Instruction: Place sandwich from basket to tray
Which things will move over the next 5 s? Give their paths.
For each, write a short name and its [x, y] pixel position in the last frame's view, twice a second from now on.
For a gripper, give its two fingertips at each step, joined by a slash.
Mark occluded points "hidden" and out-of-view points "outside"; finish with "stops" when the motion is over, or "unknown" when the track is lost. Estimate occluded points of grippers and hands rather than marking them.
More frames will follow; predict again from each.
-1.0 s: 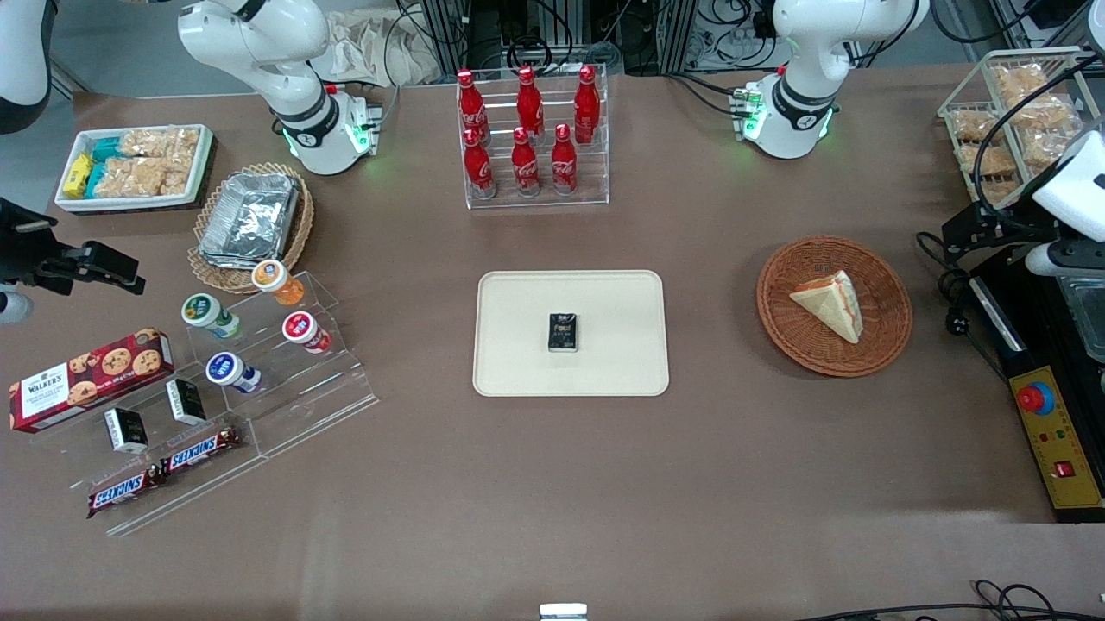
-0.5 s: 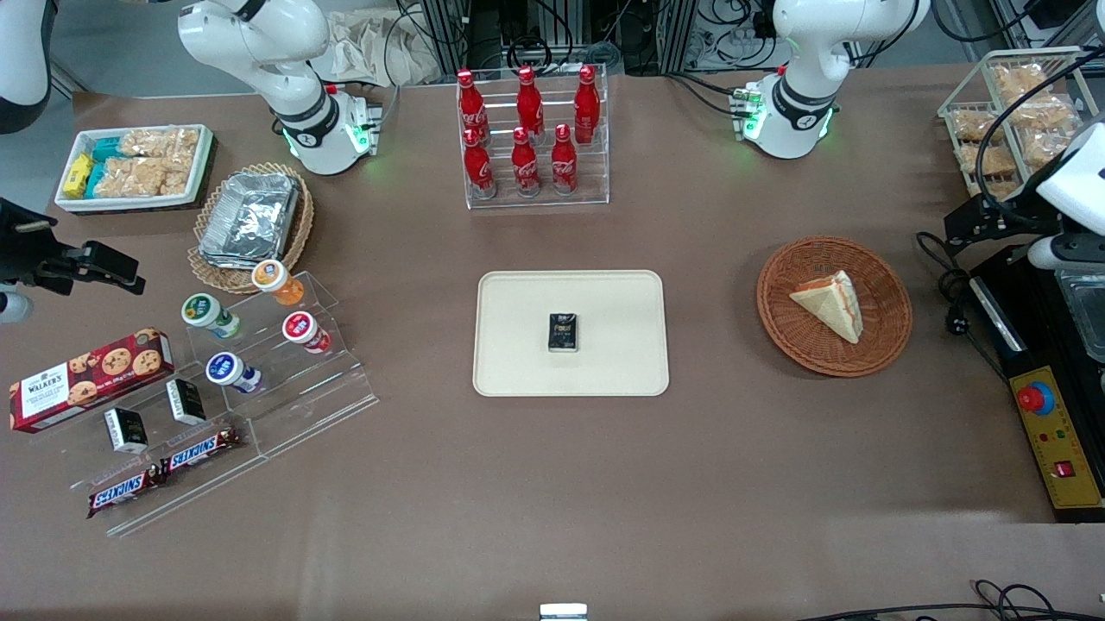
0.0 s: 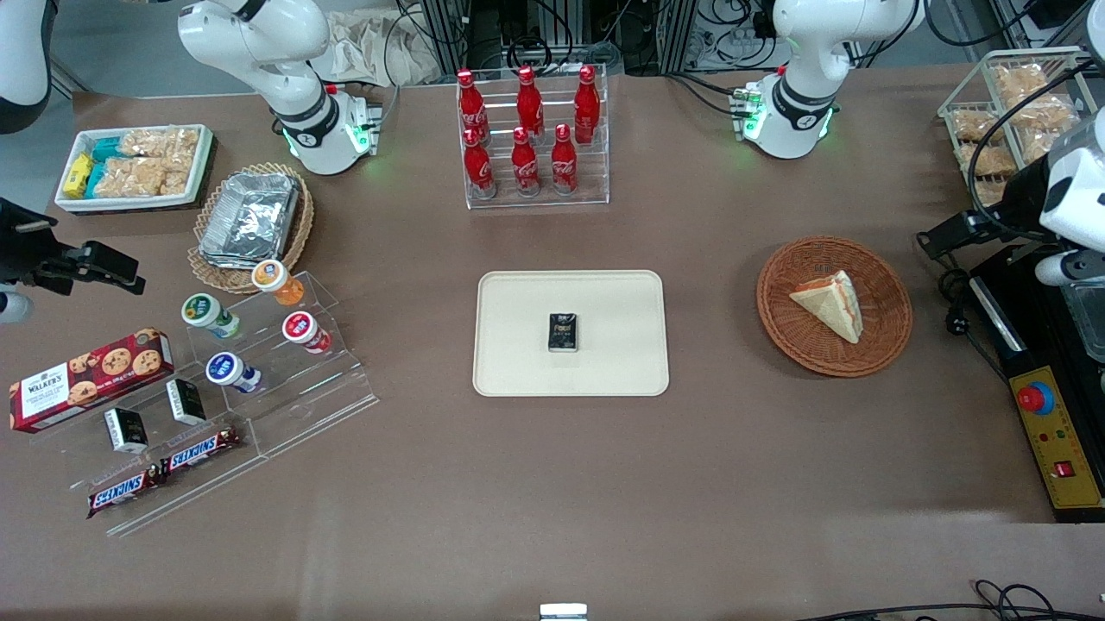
wrapped triangular sandwich: [832, 304] [832, 304] [832, 304] [832, 304] [832, 304] [844, 306] [881, 294] [930, 261] [899, 244] [810, 244] [747, 261]
gripper: [931, 254]/[994, 238] [885, 282]/[928, 253] [849, 293]/[880, 261] [826, 300]/[853, 269] [819, 308]/[841, 283] [830, 309]/[841, 297] [870, 289]/[879, 281] [934, 244]/[948, 238] [895, 215]/[913, 212] [793, 202]/[811, 202] [728, 233]/[744, 233]

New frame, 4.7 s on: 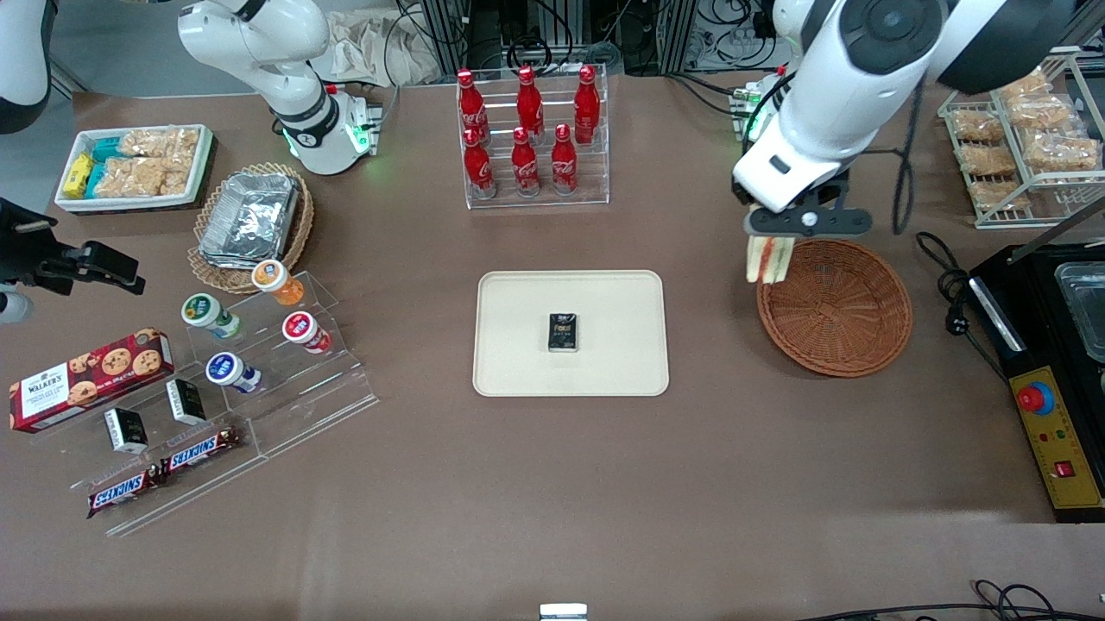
wrapped triangular sandwich: [772, 243] [729, 273] [686, 304] [648, 331] [640, 340] stops
gripper: [761, 210]/[779, 210] [701, 244]/[716, 244] [657, 280]/[670, 281] [642, 309]/[655, 310] [636, 325]/[648, 326] [629, 327]/[647, 329] [614, 327]/[660, 331] [629, 330]/[681, 325] [686, 327]/[741, 305] [810, 287]/[869, 264] [901, 228]/[970, 224]

